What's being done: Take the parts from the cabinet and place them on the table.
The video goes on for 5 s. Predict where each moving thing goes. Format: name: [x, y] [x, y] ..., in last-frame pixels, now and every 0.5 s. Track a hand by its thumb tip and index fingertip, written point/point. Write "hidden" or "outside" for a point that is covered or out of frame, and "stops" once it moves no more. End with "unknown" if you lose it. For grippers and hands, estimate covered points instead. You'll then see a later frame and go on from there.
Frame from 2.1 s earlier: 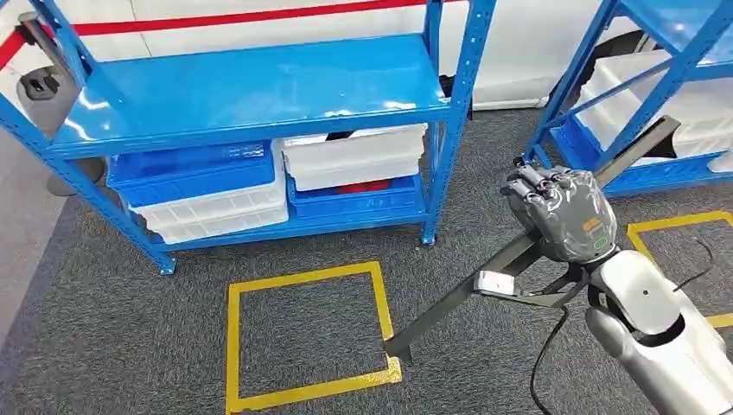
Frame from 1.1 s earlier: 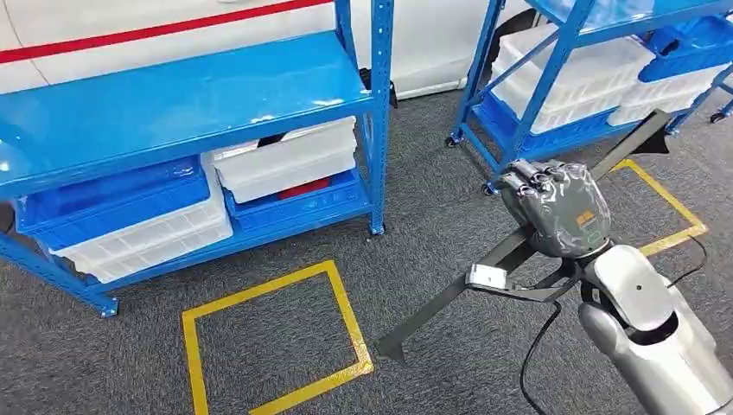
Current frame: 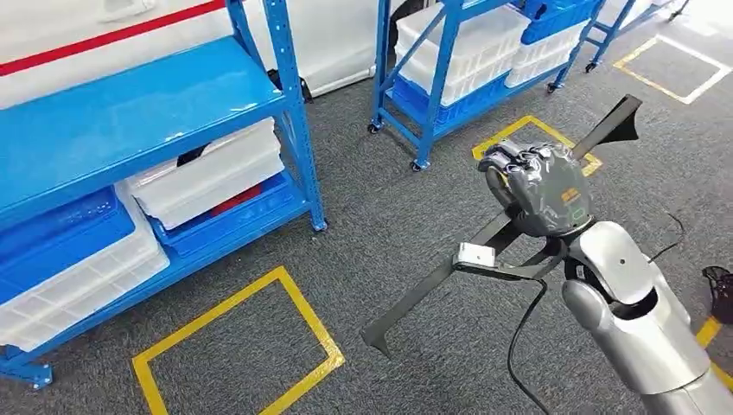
long black plastic panel: [503, 219] [510, 222] [517, 225] [522, 230] [523, 237] [534, 245] [528, 252] [531, 255] [523, 254] [515, 253] [505, 248]
right robot hand: [494, 182]/[482, 165] [499, 187]/[488, 170] [505, 192]/[494, 175] [510, 197]/[499, 179] [515, 201]/[504, 183] [521, 209]/[510, 191] [520, 214]/[508, 197] [521, 218]/[510, 201] [514, 215]/[502, 199] [507, 213]/[495, 196] [498, 206]/[487, 190]

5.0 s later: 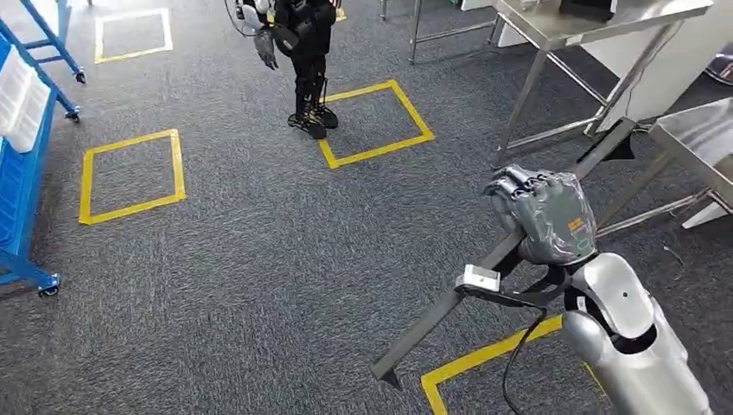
long black plastic panel: [505, 248] [504, 257] [517, 267] [533, 277] [545, 269] [554, 263] [558, 262] [559, 262] [554, 262] [552, 253] [551, 247]
right robot hand: [498, 206]/[487, 190] [500, 219]/[489, 203] [512, 226]/[501, 210] [526, 232]/[515, 216] [539, 226]/[530, 209] [549, 222]/[540, 205] [552, 220]/[543, 203] [552, 219]/[543, 202] [546, 219]/[536, 203] [542, 209]/[533, 193] [541, 205]/[531, 189]

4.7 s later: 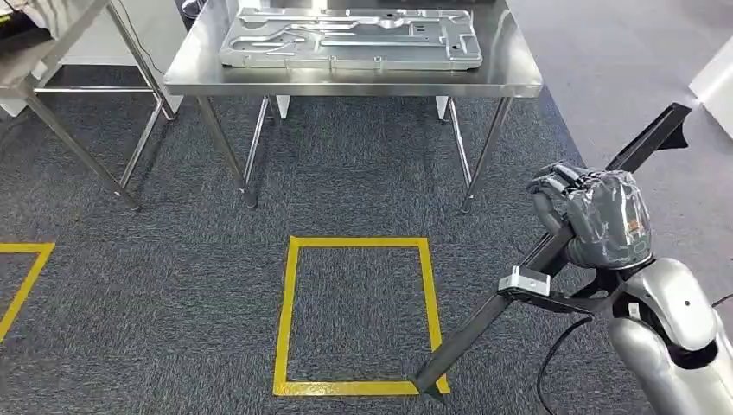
long black plastic panel: [552, 248] [550, 247] [548, 249] [549, 241] [591, 139] [608, 65] [592, 49] [575, 36] [561, 35] [545, 43] [485, 60]
right robot hand: [541, 204]/[531, 188] [541, 206]/[531, 190] [539, 208]/[528, 192] [540, 199]/[530, 182] [586, 83]/[581, 70] outside outside outside outside outside [449, 16]/[447, 0]

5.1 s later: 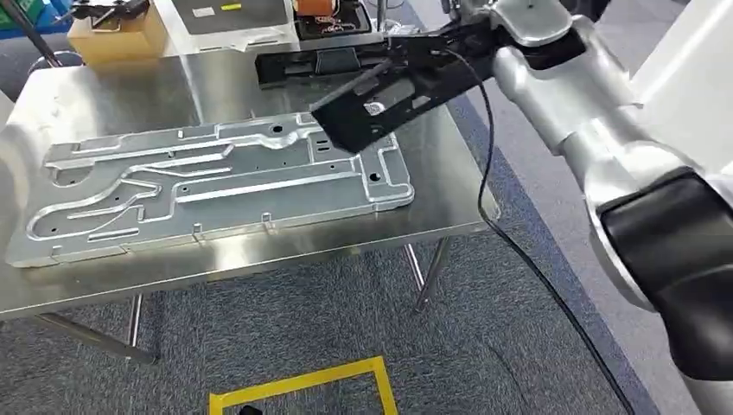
long black plastic panel: [460, 62] [433, 83] [392, 92] [407, 99] [387, 119] [384, 142] [380, 165] [377, 182] [376, 189] [366, 190] [362, 183]
right robot hand: [449, 16]/[447, 0] [404, 39]/[399, 18] [387, 48]/[381, 28] [386, 71]/[381, 52] [377, 85]/[373, 64] [377, 112]/[373, 91] [378, 140]/[373, 118] [376, 159]/[372, 131] [372, 167]/[369, 124] [359, 171]/[360, 130] [323, 102]/[322, 57]

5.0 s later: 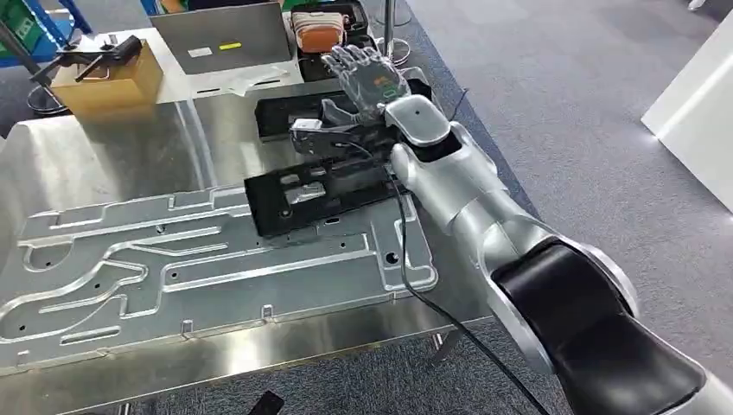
long black plastic panel: [362, 183] [362, 181] [365, 179] [360, 172] [353, 149] [364, 123] [357, 99] [364, 80] [364, 59] [367, 39] [363, 23]
right robot hand: [323, 102]/[322, 57] [304, 87]/[301, 38] [292, 101]/[287, 54] [284, 116]/[280, 70] [281, 120]/[277, 73] [285, 135]/[278, 91] [282, 154]/[275, 108] [273, 165]/[266, 119] [265, 200]/[260, 157] [277, 262]/[272, 222] [348, 365]/[345, 340]

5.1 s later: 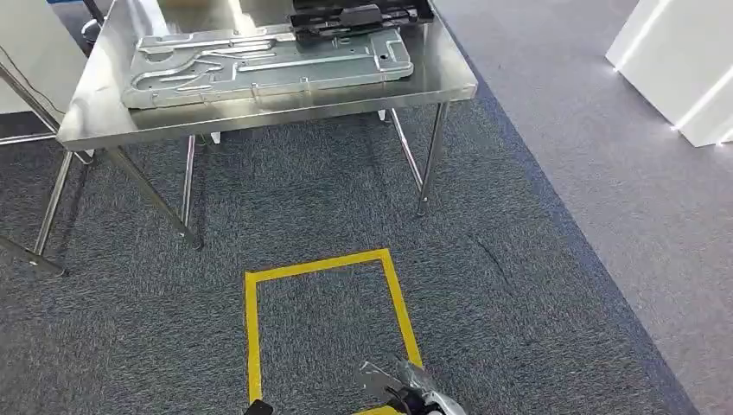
long black plastic panel: [362, 20] [363, 9] [354, 7] [364, 7] [389, 5] [459, 8] [531, 15] [611, 35] [690, 55] hidden hidden

